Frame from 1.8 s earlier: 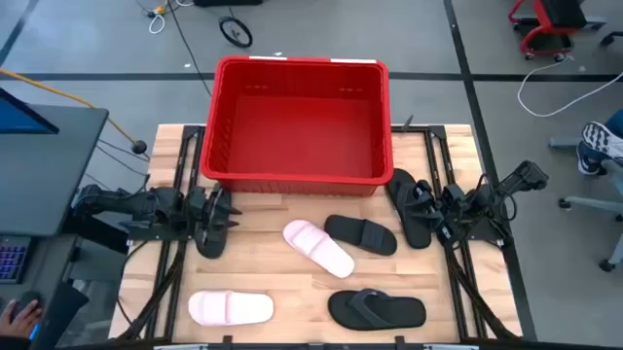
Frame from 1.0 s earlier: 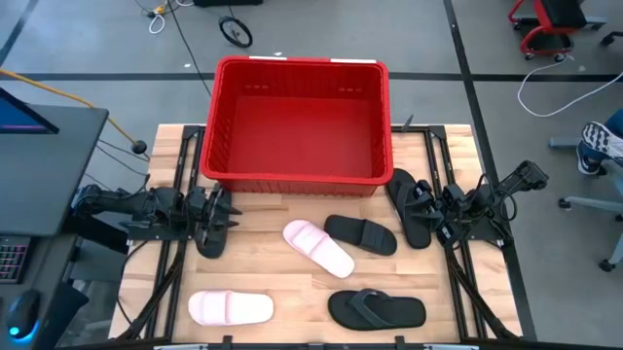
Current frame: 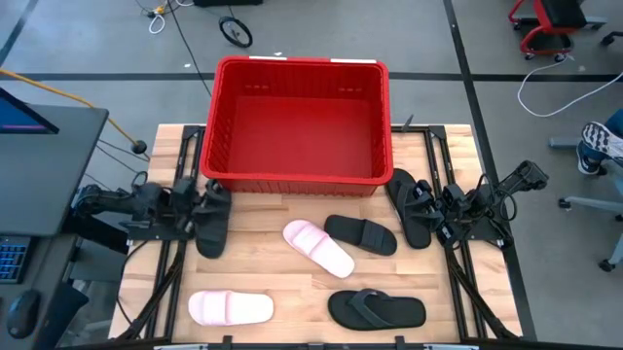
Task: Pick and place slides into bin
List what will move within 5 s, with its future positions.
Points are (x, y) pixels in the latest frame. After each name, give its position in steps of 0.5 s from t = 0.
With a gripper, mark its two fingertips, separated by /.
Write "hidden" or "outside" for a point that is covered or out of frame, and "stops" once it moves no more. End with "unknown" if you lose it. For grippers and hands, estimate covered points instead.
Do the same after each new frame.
robot's left gripper: (231, 204)/(225, 212) (186, 176)/(178, 187) (180, 166)/(174, 175) (196, 161)/(192, 169) (199, 163)/(195, 169) (193, 159)/(188, 167) (219, 167)/(217, 178) (246, 189)/(246, 199) (251, 192)/(251, 202) stops
robot's right gripper: (410, 216)/(404, 207) (410, 217)/(404, 207) (410, 216)/(405, 206) (449, 185)/(443, 174) (397, 214)/(391, 198) (334, 221)/(336, 210) (321, 253)/(326, 242) (354, 296)/(356, 283) (360, 302)/(363, 289) (370, 294)/(372, 281) (377, 291)/(380, 278)

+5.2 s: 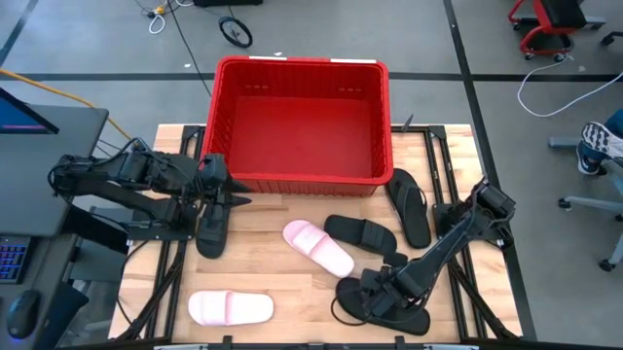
black flip-flop: (382, 307) (378, 301) (344, 298) (340, 155) (335, 105) (330, 116) (327, 123) (330, 126) (327, 134) stops
robot's left gripper: (251, 192)/(251, 201) (251, 193)/(251, 200) (256, 190)/(256, 193) (259, 180)/(259, 182) (257, 158)/(257, 159) stops
robot's right gripper: (380, 294)/(383, 282) (366, 283)/(367, 280) (346, 276)/(346, 276) (344, 144)/(344, 143) (354, 88)/(354, 88) (346, 101)/(346, 101) (343, 108)/(347, 108) (335, 111)/(343, 112) (332, 118)/(340, 119) (336, 107)/(345, 107) (359, 152)/(366, 145)

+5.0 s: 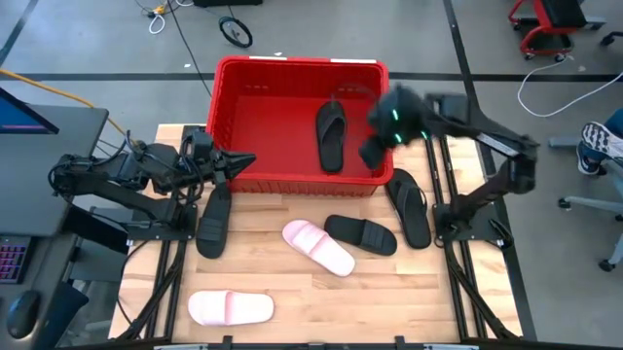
black flip-flop: (408, 207) (408, 207) (407, 209) (404, 215) (402, 221) (390, 190) (373, 134) (359, 115) (358, 118) (360, 119) (356, 131)
black slide sandal: (361, 235) (361, 235) (361, 235) (361, 235) (361, 235) (361, 243) (361, 257) stops
robot's left gripper: (255, 156)/(256, 158) (255, 156)/(256, 158) (259, 158)/(259, 159) (274, 169)/(275, 170) (277, 172)/(277, 173) (277, 172)/(277, 172) (277, 171)/(277, 171) (278, 161)/(279, 162) (278, 159)/(278, 160) (272, 155)/(272, 157) (271, 156)/(272, 158)
robot's right gripper: (359, 152)/(366, 145) (400, 213)/(409, 209) (399, 223)/(408, 218) (399, 217)/(410, 211) (398, 217)/(401, 215) (403, 264)/(403, 264) (376, 149)/(376, 149) (352, 125)/(352, 125) (353, 128)/(353, 128) (354, 124)/(357, 123) (344, 119)/(350, 118)

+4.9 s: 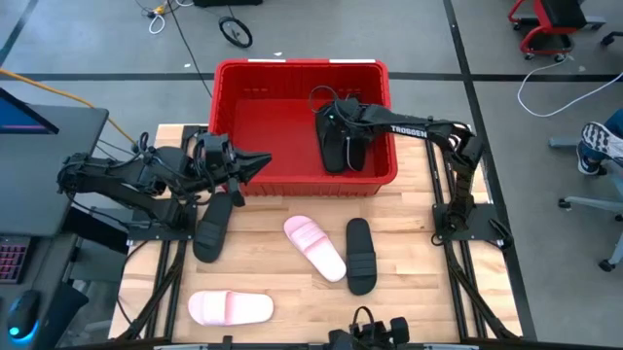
black slide sandal: (361, 257) (361, 257) (361, 257) (361, 257) (361, 257) (361, 261) (359, 270) (360, 271) (362, 272) (369, 268) (383, 166)
robot's left gripper: (271, 156)/(272, 157) (271, 156)/(272, 158) (281, 193)/(283, 200) (299, 236)/(300, 243) (288, 277)/(287, 283) (284, 285)/(283, 291) (295, 269)/(295, 272) (300, 263)/(299, 266) (297, 269)/(297, 272) (297, 270)/(297, 272) (306, 249)/(306, 249)
robot's right gripper: (347, 124)/(353, 123) (337, 122)/(342, 120) (372, 225)/(373, 217) (365, 264)/(363, 247) (352, 262)/(352, 247) (357, 275)/(356, 264) (372, 259)/(372, 258) (366, 275)/(360, 261) (368, 285)/(363, 275) (374, 283)/(374, 282) (382, 165)/(383, 164)

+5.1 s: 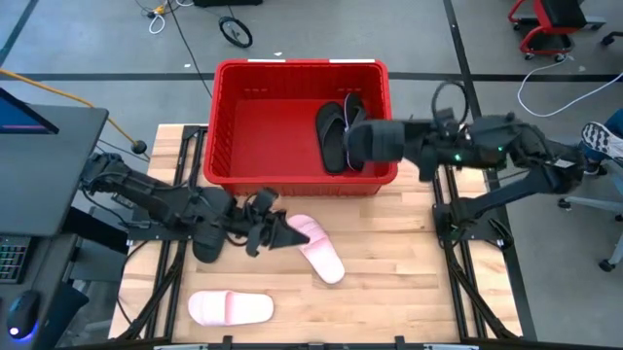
black slide sandal: (386, 141) (337, 142) (337, 162) (341, 165) stops
black slide sandal: (213, 227) (213, 227) (213, 227) (213, 227) (213, 227) (213, 227) (213, 227) (213, 227) (213, 227) (214, 237) (216, 252)
robot's left gripper: (309, 240)/(309, 240) (310, 204)/(310, 204) (307, 200)/(307, 200) (299, 210)/(299, 211) (301, 209)/(300, 210) (302, 229)/(302, 229) (219, 246)/(221, 250) (215, 221)/(221, 235) (201, 228)/(205, 239) (204, 238)/(208, 249) (212, 252)/(215, 261)
robot's right gripper: (385, 147)/(385, 147) (331, 144)/(331, 144) (322, 163)/(323, 164) (327, 169)/(333, 169) (334, 151)/(341, 149) (379, 155)/(380, 147) (367, 177)/(369, 166) (335, 195)/(339, 187) (333, 216)/(337, 207) (328, 217)/(331, 208) (328, 217)/(331, 208)

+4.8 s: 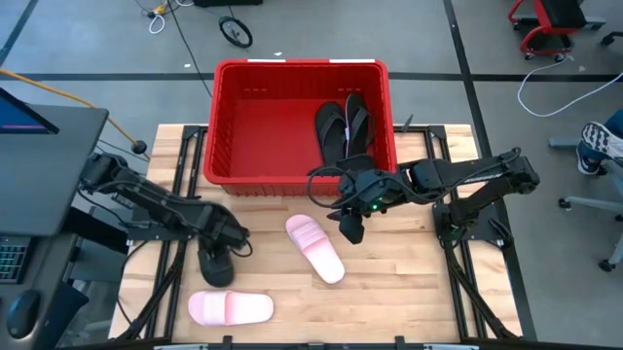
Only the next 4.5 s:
black slide sandal: (215, 251) (217, 254) (219, 257) (220, 259) (220, 259) (224, 260) (229, 258) (231, 253) (233, 255) (235, 257)
robot's left gripper: (211, 249)/(214, 258) (217, 253)/(219, 261) (220, 256)/(222, 262) (221, 254)/(224, 265) (221, 256)/(224, 266) (223, 267)/(223, 267) (229, 259)/(231, 267) (235, 252)/(237, 266) (231, 243)/(234, 256) (236, 261)/(237, 264)
robot's right gripper: (328, 217)/(331, 208) (328, 217)/(331, 208) (328, 217)/(331, 208) (330, 224)/(332, 215) (332, 233)/(334, 223) stops

